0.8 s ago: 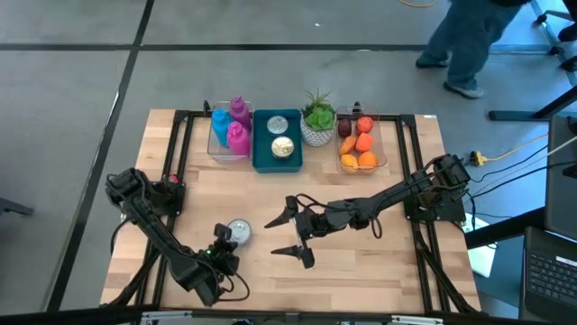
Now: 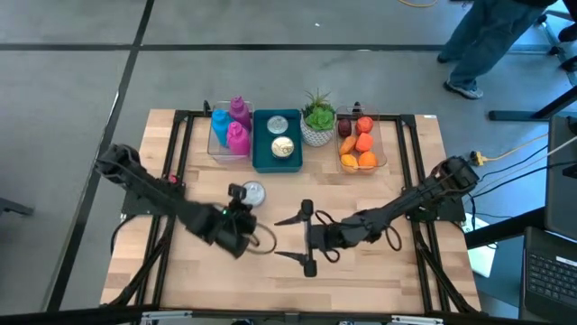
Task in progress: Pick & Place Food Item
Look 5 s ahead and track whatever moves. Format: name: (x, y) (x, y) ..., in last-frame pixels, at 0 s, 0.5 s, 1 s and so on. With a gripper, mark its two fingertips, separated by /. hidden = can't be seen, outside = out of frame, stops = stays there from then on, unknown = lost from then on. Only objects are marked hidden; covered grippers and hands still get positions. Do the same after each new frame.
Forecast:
silver tin can: (252, 194) (268, 165) (276, 143) (278, 135) (279, 129) stops
robot's left gripper: (251, 211)/(251, 211) (269, 177)/(269, 177) (276, 150)/(276, 150) (280, 143)/(280, 143) (280, 139)/(280, 139) (280, 136)/(280, 136) (282, 132)/(282, 136) (287, 122)/(289, 136) (258, 136)/(258, 149) (227, 151)/(228, 156) (224, 165)/(224, 166)
robot's right gripper: (274, 251)/(274, 225) (284, 268)/(281, 241) (300, 274)/(299, 247) (312, 258)/(315, 231) (318, 249)/(321, 223) (317, 244)/(321, 218) (317, 242)/(322, 217) (326, 238)/(330, 211) (358, 201)/(363, 180) (374, 183)/(374, 182) (381, 194)/(381, 194)

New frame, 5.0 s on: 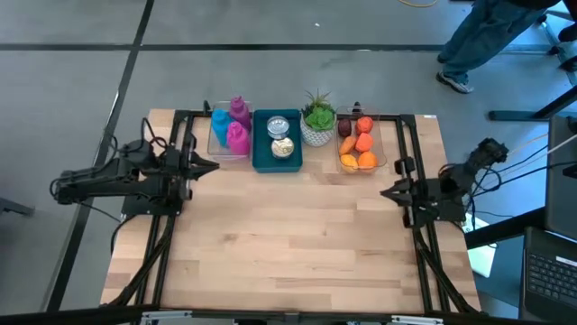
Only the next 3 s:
robot's left gripper: (224, 165)/(224, 166) (218, 169)/(218, 169) (226, 177)/(226, 177) (229, 172)/(229, 172) (226, 156)/(226, 156) stops
robot's right gripper: (381, 194)/(381, 194) (374, 195)/(374, 195) (365, 193)/(365, 193) (362, 195)/(362, 195) (362, 187)/(362, 186) stops

